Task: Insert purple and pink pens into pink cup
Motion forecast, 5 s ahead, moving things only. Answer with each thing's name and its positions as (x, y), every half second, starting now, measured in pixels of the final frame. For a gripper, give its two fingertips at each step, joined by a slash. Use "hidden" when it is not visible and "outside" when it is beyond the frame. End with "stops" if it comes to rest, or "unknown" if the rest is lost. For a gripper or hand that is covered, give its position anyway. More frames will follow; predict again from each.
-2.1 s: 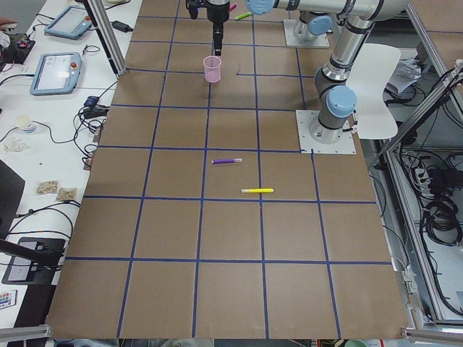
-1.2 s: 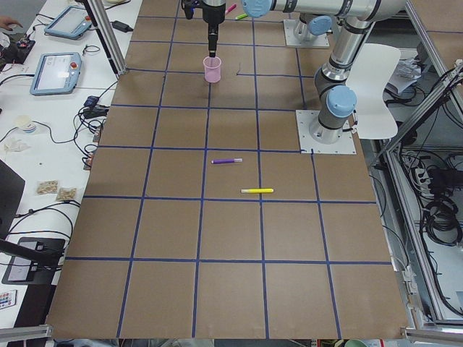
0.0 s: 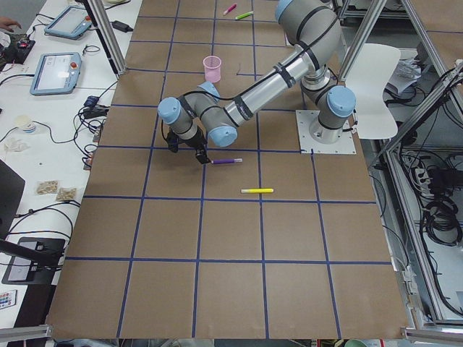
purple pen: (226, 161) (226, 161) (226, 161) (226, 161) (226, 161) (226, 161) (226, 161) (226, 161) (225, 159) (222, 155) (217, 146)
left gripper: (205, 164)/(208, 159) (208, 168)/(212, 162) (211, 171)/(215, 166) (211, 172)/(215, 166) (211, 172)/(215, 166) (211, 170)/(215, 165) (212, 168)/(215, 164) (212, 165)/(214, 162) (210, 163)/(213, 160) (207, 160)/(209, 157) (203, 151)/(205, 148)

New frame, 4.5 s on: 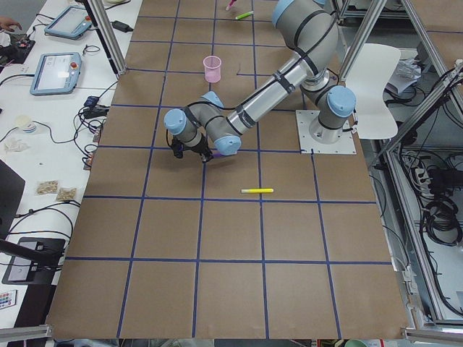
purple pen: (221, 155) (217, 146) (213, 137) (210, 129) (208, 122) (207, 115) (204, 102) (202, 86) (199, 70) (201, 64) (206, 60)
pink pen: (231, 4) (224, 4) (217, 5) hidden hidden hidden hidden hidden (213, 67) stops
left gripper: (207, 160)/(209, 157) (203, 150)/(204, 147) (198, 140)/(200, 136) (195, 132)/(197, 128) (194, 126)/(196, 122) (193, 119)/(194, 115) (191, 104)/(192, 100) (188, 87)/(189, 83) (185, 69)/(187, 66) (189, 60)/(190, 57) (194, 54)/(196, 52)
right gripper: (233, 0)/(236, 1) outside outside outside outside (221, 46)/(225, 47) outside outside outside outside outside

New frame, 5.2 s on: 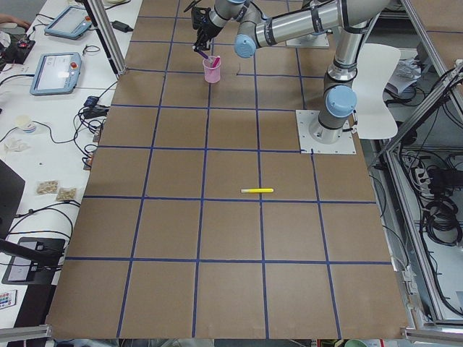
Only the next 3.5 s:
purple pen: (208, 59) (210, 60) (211, 61) (211, 63) (211, 65) stops
left gripper: (197, 51)/(199, 49) (200, 51)/(202, 49) (201, 53)/(203, 51) (201, 55)/(203, 53) (201, 58)/(204, 55) (202, 61)/(205, 57) (198, 65)/(200, 61) (194, 69)/(197, 64)

